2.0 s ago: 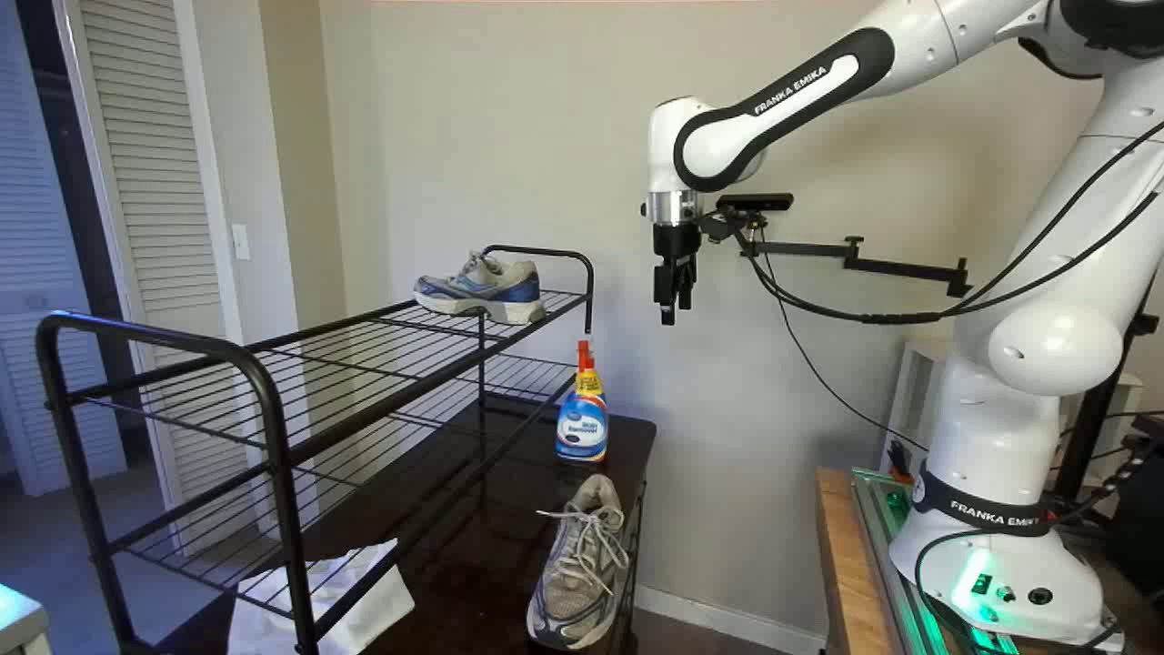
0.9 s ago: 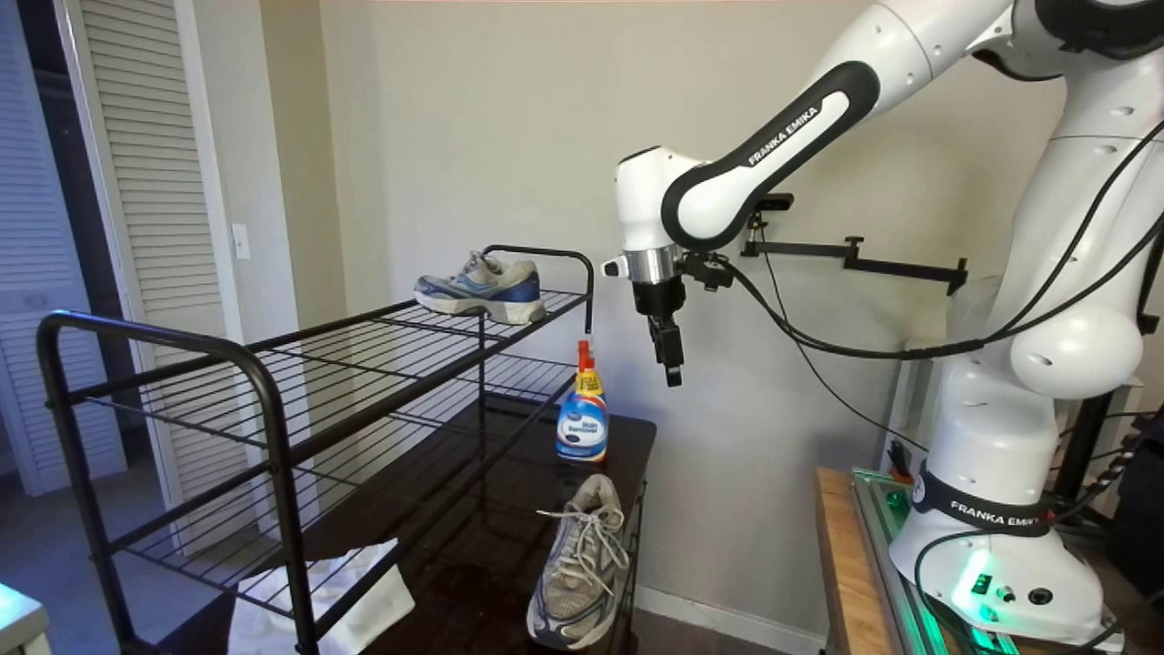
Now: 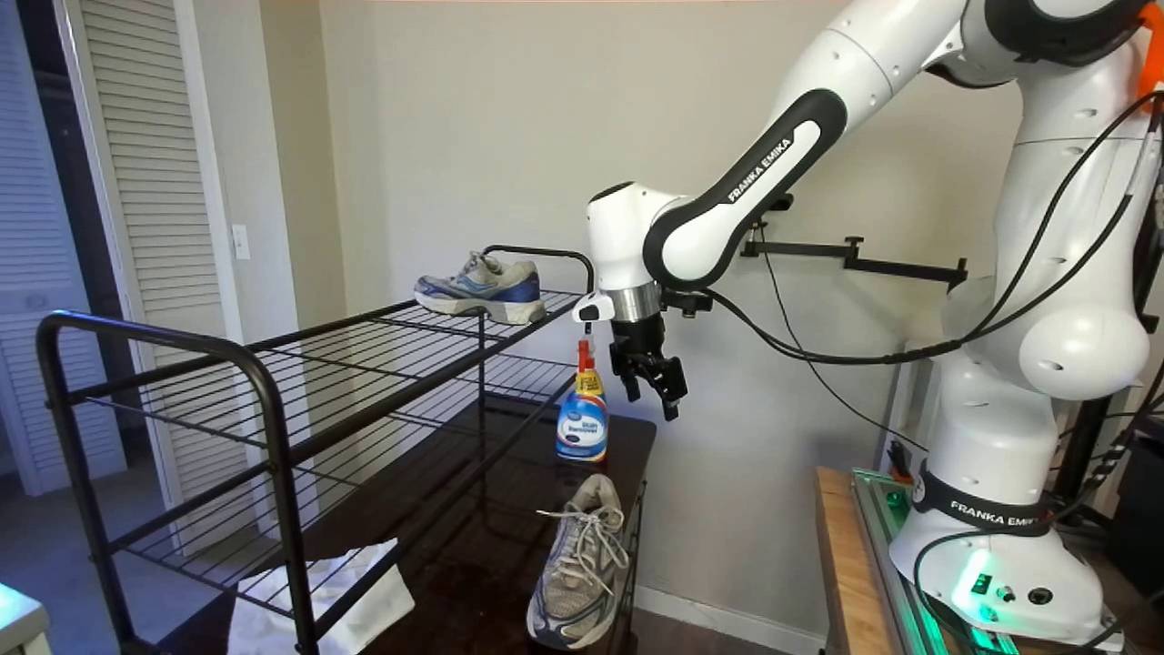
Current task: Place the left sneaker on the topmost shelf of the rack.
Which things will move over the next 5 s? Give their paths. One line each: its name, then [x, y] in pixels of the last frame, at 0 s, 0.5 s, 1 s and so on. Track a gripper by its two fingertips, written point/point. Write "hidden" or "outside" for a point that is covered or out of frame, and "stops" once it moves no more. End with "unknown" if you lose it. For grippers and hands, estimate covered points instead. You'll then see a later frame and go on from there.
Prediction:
gray and blue sneaker with loose laces: [580, 564] [580, 564] [580, 564] [580, 564] [580, 564] [580, 564] [580, 564] [578, 563] [575, 560] [601, 538] [634, 499]
gripper: [635, 399]/[669, 417] [642, 425]/[690, 433] [630, 456]/[686, 454] [619, 498]/[677, 488] [592, 496]/[648, 492] [599, 499]/[652, 496] [597, 513]/[649, 511] [601, 517]/[630, 516] [612, 517]/[622, 517] [646, 495]/[654, 494] [679, 452]/[686, 453]

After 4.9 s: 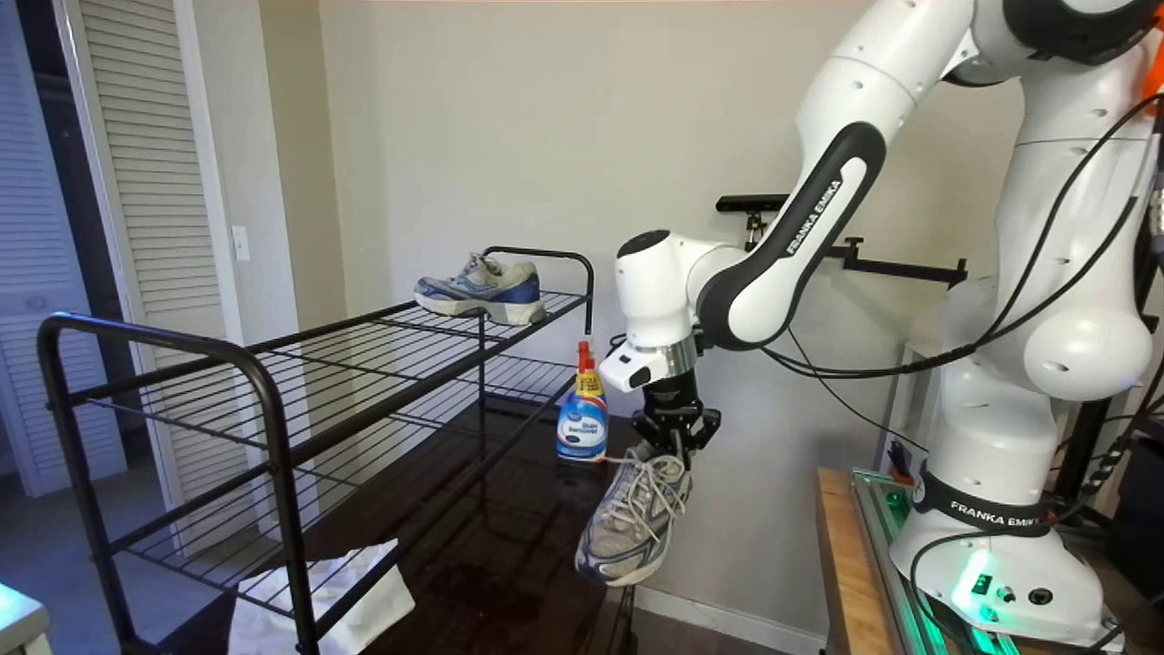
gray and blue sneaker with loose laces: [635, 511] [633, 467] [631, 422] [584, 383] [537, 345] [520, 334] [495, 296] [467, 278] [462, 283] [466, 291] [446, 287]
gripper: [676, 465]/[684, 466] [685, 403]/[692, 405] [687, 396]/[694, 398] [664, 363]/[672, 365] [619, 324]/[626, 326] [595, 331]/[601, 333] [569, 300]/[572, 302] [510, 279]/[508, 280] [503, 286]/[501, 288] [498, 296]/[495, 299] [474, 287]/[471, 289]

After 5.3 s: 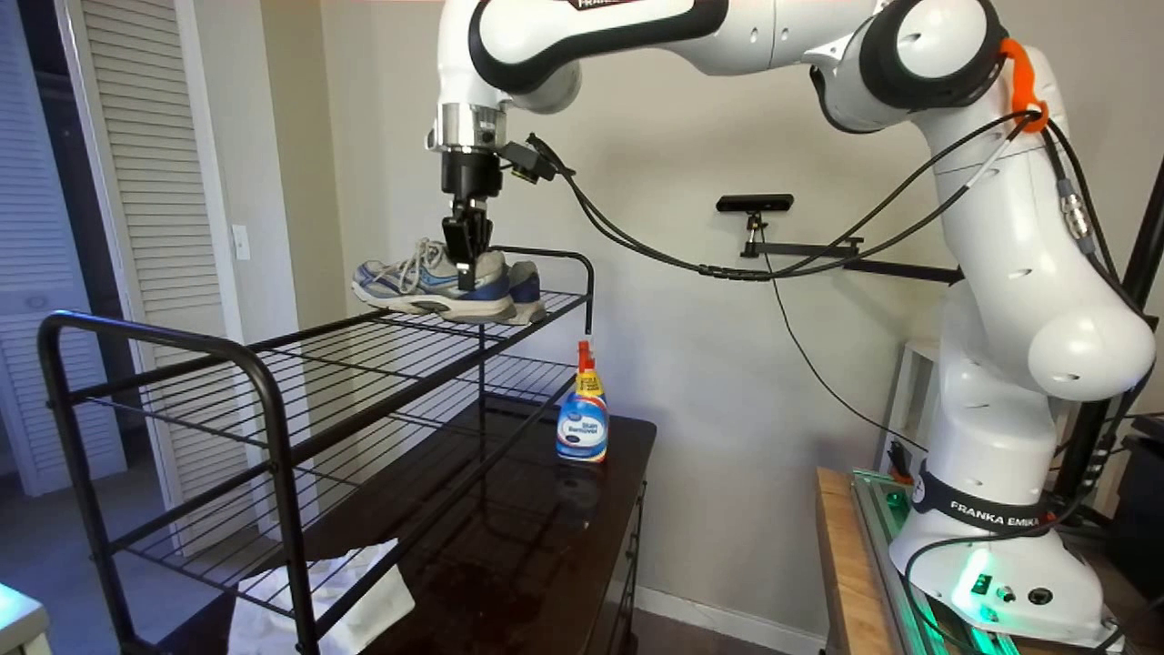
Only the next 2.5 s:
gripper: [471, 288]/[468, 289] [467, 294]/[464, 295] [468, 292]/[465, 294] [471, 303]/[469, 304] [467, 297]/[459, 302] [451, 239]/[430, 248]

